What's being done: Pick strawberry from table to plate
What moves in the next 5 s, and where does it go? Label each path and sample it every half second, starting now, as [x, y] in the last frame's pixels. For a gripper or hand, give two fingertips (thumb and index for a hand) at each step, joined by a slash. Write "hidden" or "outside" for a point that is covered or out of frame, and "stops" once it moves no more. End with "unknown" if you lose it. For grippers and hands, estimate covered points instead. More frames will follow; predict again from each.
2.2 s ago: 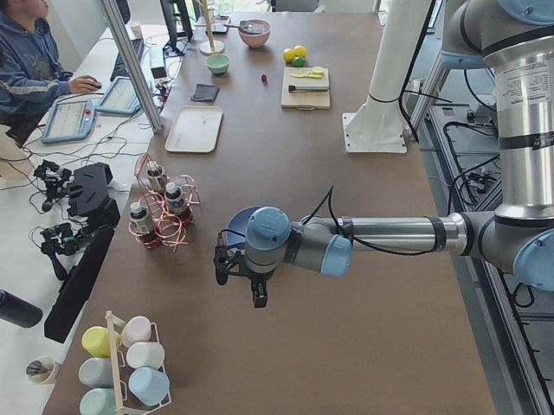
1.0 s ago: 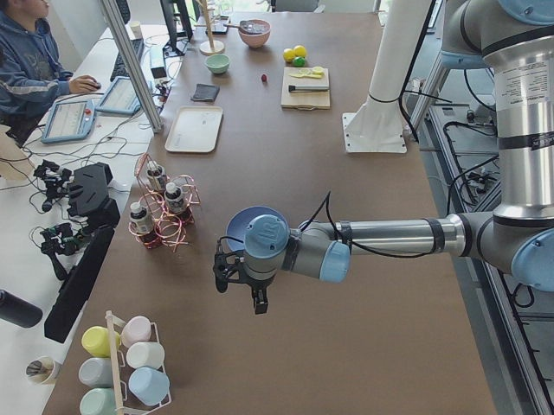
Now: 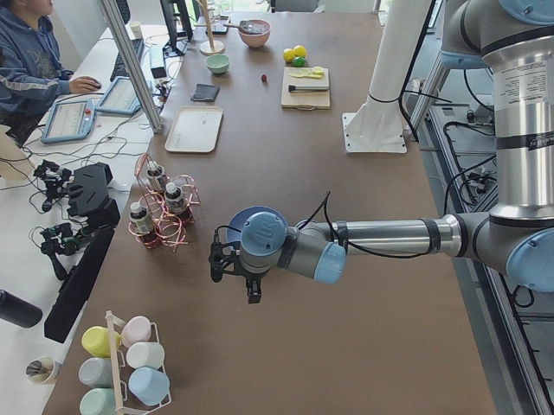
robot's left gripper: [252, 296]/[250, 264] [233, 277]/[236, 245] [218, 244]/[229, 216] [219, 238]/[230, 214] [219, 243]/[229, 219] [220, 245]/[229, 221] [219, 244]/[229, 220] [219, 244]/[229, 220] [221, 259]/[230, 234] [228, 276]/[238, 252] [236, 269]/[243, 248]
robot's right gripper: [273, 16]/[274, 9] [271, 16]/[270, 9] [267, 16]/[266, 10] [263, 26]/[264, 21] [259, 52]/[262, 45] [259, 70]/[261, 62] [260, 79]/[261, 71] [260, 83]/[262, 75] [257, 73]/[258, 65] [255, 65]/[256, 59] [254, 65]/[256, 58]

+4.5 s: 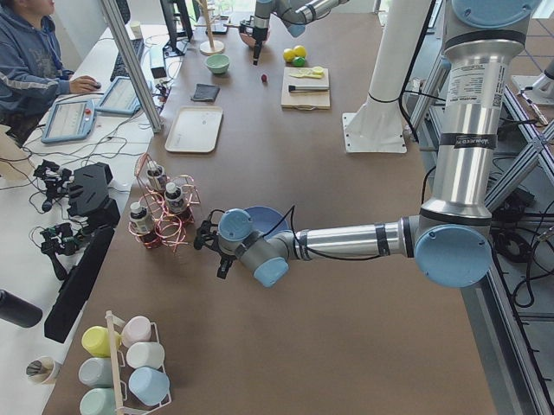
blue plate: [257, 233] [258, 231] [258, 229] [259, 222] [259, 184] [259, 146] [262, 126] stops
robot's left gripper: [227, 276]/[237, 251] [235, 269]/[243, 248] [241, 266]/[246, 252] [244, 249]/[244, 248] [238, 203]/[238, 202] [247, 162]/[247, 161] [263, 142]/[263, 141] [263, 142]/[263, 142] [259, 148]/[260, 140] [245, 169]/[249, 149] [230, 207]/[239, 185]
robot's right gripper: [255, 66]/[256, 59] [254, 65]/[256, 58] [255, 65]/[256, 58] [255, 65]/[256, 58] [254, 65]/[256, 58] [254, 65]/[256, 58] [255, 65]/[257, 59] [255, 66]/[257, 59] [255, 68]/[257, 61] [257, 75]/[258, 67] [258, 80]/[259, 71]

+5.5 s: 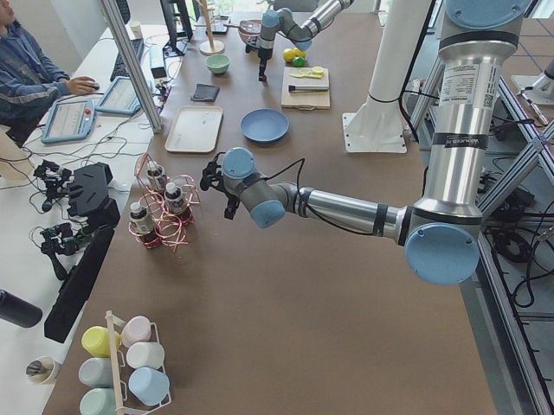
red strawberry: [264, 78] [264, 78] hidden hidden hidden [266, 118] [266, 122] stops
hand on the left: [91, 80]/[100, 84] [6, 35]/[10, 31] outside outside outside outside outside outside outside outside outside
robot's left gripper: [231, 214]/[241, 191] [232, 214]/[241, 191] [232, 214]/[241, 191] [232, 215]/[241, 192] [233, 217]/[242, 193] [234, 218]/[243, 195] [234, 218]/[243, 195] [234, 218]/[243, 195] [234, 218]/[243, 195] [234, 218]/[243, 195] [222, 230]/[233, 205]
robot's right gripper: [259, 83]/[261, 74] [261, 84]/[262, 80] [260, 84]/[260, 81] [256, 92]/[257, 89] [260, 110]/[262, 108] [264, 124]/[266, 121] [262, 128]/[264, 125] [261, 129]/[264, 126] [260, 129]/[263, 125] [255, 124]/[262, 117] [243, 107]/[251, 99]

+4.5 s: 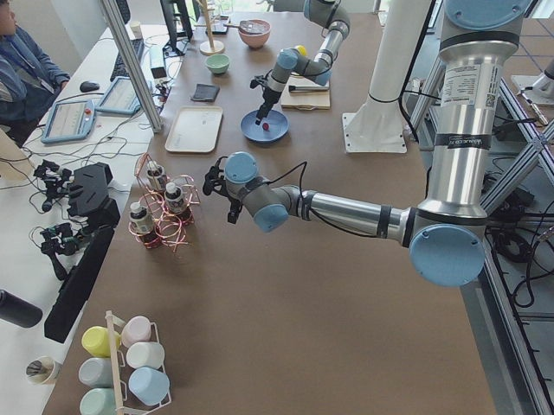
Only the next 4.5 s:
hand on the right: outside outside outside outside outside [45, 73]/[51, 73] [43, 63]/[49, 64] [43, 54]/[49, 56] [46, 49]/[51, 52] [48, 44]/[53, 48]
robot's left gripper: [234, 218]/[243, 195] [223, 228]/[234, 204] [209, 250]/[223, 225] [200, 267]/[218, 242] [206, 283]/[223, 257] [215, 293]/[228, 265] [216, 294]/[228, 266] [216, 294]/[229, 266] [219, 297]/[231, 269] [220, 299]/[232, 270]
robot's right gripper: [255, 125]/[262, 118] [244, 109]/[252, 101] [245, 75]/[250, 65] [254, 41]/[255, 30] [269, 16]/[268, 5] [275, 6]/outside stops

